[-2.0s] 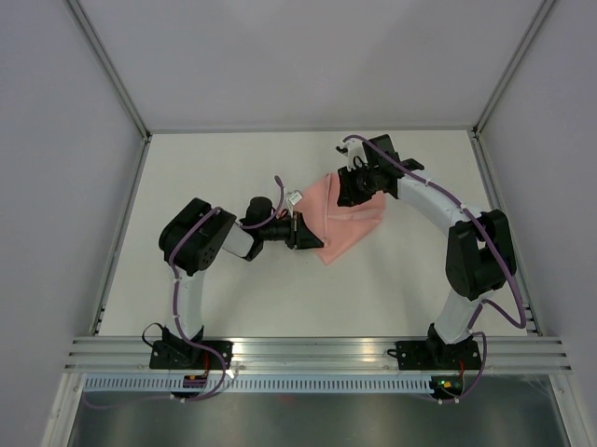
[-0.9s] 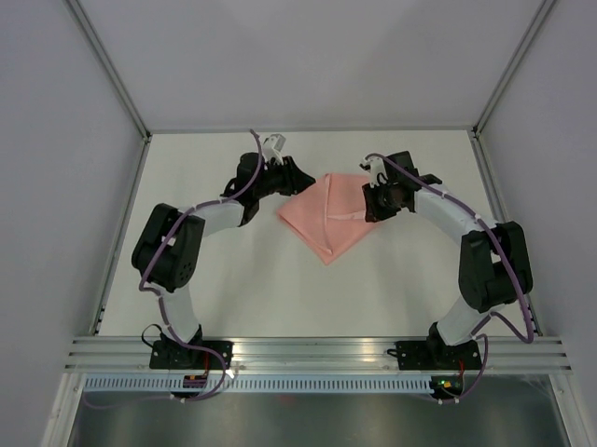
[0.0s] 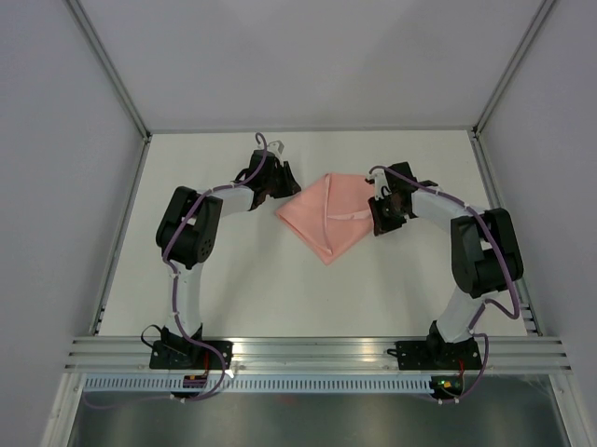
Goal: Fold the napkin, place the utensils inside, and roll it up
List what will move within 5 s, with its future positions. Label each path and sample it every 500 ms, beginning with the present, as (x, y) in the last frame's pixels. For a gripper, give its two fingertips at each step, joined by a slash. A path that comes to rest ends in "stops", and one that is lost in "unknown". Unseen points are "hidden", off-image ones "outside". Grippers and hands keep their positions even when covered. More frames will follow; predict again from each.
robot's left gripper: (295, 190)/(300, 189) (295, 193)/(299, 193) (294, 198)/(297, 197) (292, 209)/(294, 208) (289, 222)/(291, 221) (280, 220)/(285, 218) (280, 200)/(286, 198) (280, 198)/(288, 196) (275, 183)/(285, 182) (261, 199)/(273, 198) (257, 198)/(270, 197)
robot's right gripper: (376, 233)/(379, 232) (375, 227)/(378, 226) (372, 219)/(375, 218) (367, 206)/(370, 205) (361, 196)/(364, 195) (372, 195)/(375, 195) (361, 185)/(365, 183) (362, 196)/(367, 194) (362, 207)/(369, 197) (356, 234)/(363, 219) (342, 241)/(348, 223)

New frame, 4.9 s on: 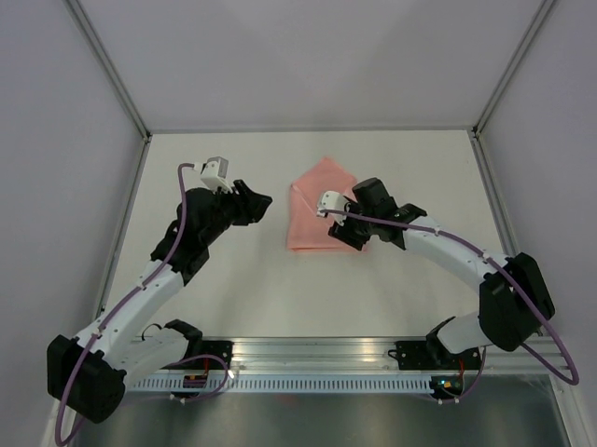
robot's left gripper: (257, 199)/(270, 198) (257, 200)/(270, 199) (259, 202)/(272, 200) (260, 203)/(274, 201) (264, 201)/(277, 200) (263, 203)/(277, 204) (262, 207)/(277, 209) (262, 207)/(271, 209) (254, 211)/(264, 214) (281, 216)/(292, 226) (309, 223)/(318, 239)
robot's right gripper: (343, 239)/(350, 221) (337, 246)/(342, 228) (328, 251)/(331, 234) (327, 250)/(329, 236) (326, 249)/(328, 236) (327, 244)/(329, 232) (327, 243)/(328, 238) stops

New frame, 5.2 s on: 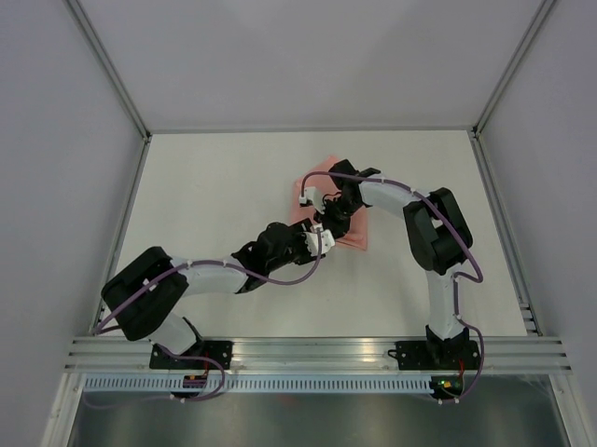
robot's left gripper: (312, 227)/(320, 244) (320, 233)/(323, 252) (322, 230)/(324, 249) (322, 228)/(323, 244) (323, 237)/(322, 240) (323, 239)/(323, 240) (325, 243)/(325, 243) (326, 245)/(326, 245) (323, 248)/(323, 248) (324, 250)/(324, 250) (328, 254)/(328, 254)
robot's right gripper: (327, 241)/(328, 239) (327, 241)/(328, 239) (327, 241)/(328, 239) (327, 241)/(328, 239) (328, 241)/(328, 239) (328, 241)/(328, 239) (331, 247)/(333, 238) (345, 241)/(350, 232) (366, 222)/(370, 216) (375, 228)/(377, 224) (361, 252)/(365, 238)

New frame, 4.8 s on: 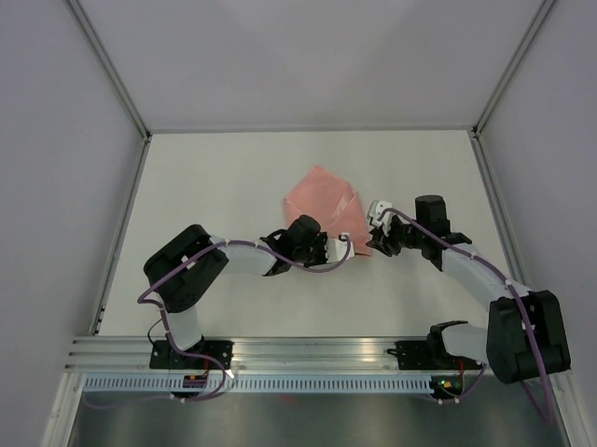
robot's left gripper: (327, 254)/(327, 254) (327, 255)/(327, 255) (325, 256)/(325, 256) (323, 258)/(323, 258) (326, 257)/(326, 257) (325, 259)/(325, 259) (325, 259)/(325, 259) (326, 258)/(326, 258) (325, 257)/(325, 257) (321, 250)/(323, 255) (315, 238)/(318, 243)
robot's right gripper: (366, 243)/(369, 233) (354, 263)/(357, 240) (344, 270)/(345, 244) (339, 264)/(339, 239) (333, 261)/(331, 240) (334, 261)/(332, 247) (335, 257)/(333, 246) (336, 257)/(334, 250) (335, 254)/(335, 252) stops

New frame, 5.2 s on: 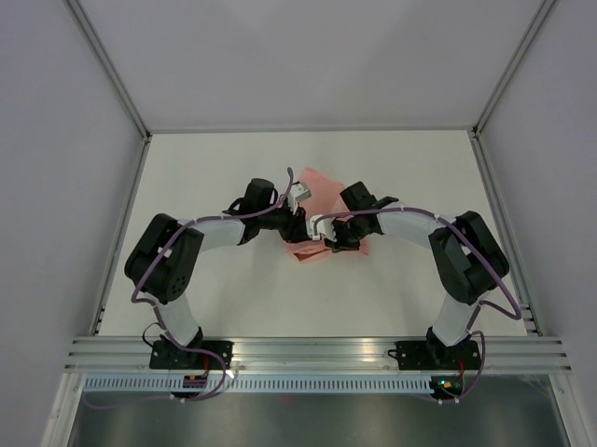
pink cloth napkin: (322, 218) (321, 216) (319, 217) (320, 218) (321, 220) (322, 221) (324, 221) (327, 221) (331, 221) (335, 222) (337, 222)
robot's left gripper: (312, 232)/(315, 237) (292, 207)/(297, 211) (313, 219)/(320, 228) (325, 247)/(328, 260) (327, 246)/(329, 261) (326, 243)/(328, 257) (326, 245)/(327, 259) (325, 246)/(327, 260) (324, 240)/(327, 255) (317, 225)/(323, 240) (327, 237)/(331, 256)

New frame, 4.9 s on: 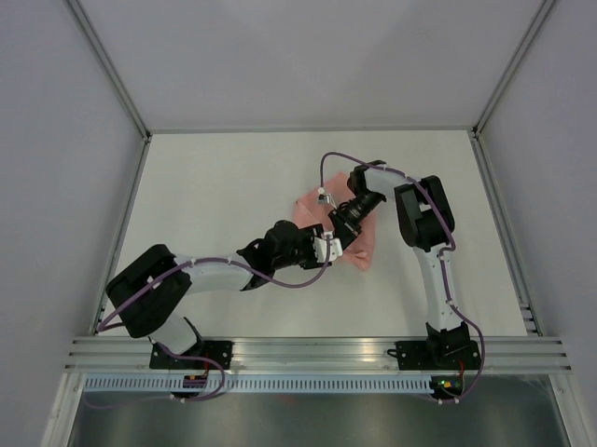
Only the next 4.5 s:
pink cloth napkin: (337, 222) (337, 223) (338, 226) (343, 232) (346, 235) (348, 236) (349, 236) (350, 241) stops
robot's left gripper: (324, 233)/(329, 252) (327, 248)/(329, 267) (332, 246)/(334, 264) (339, 253)/(339, 270) (347, 264)/(347, 277) (349, 270)/(349, 274) (351, 272)/(351, 274) (350, 275)/(350, 277) stops
robot's right gripper: (336, 254)/(336, 254) (337, 255)/(338, 255) (340, 257)/(340, 256) (346, 266)/(346, 266) (350, 270)/(350, 270) (352, 269)/(352, 269) (354, 269)/(354, 268) (351, 250)/(354, 244) (373, 226)/(380, 218) (367, 257)/(373, 242)

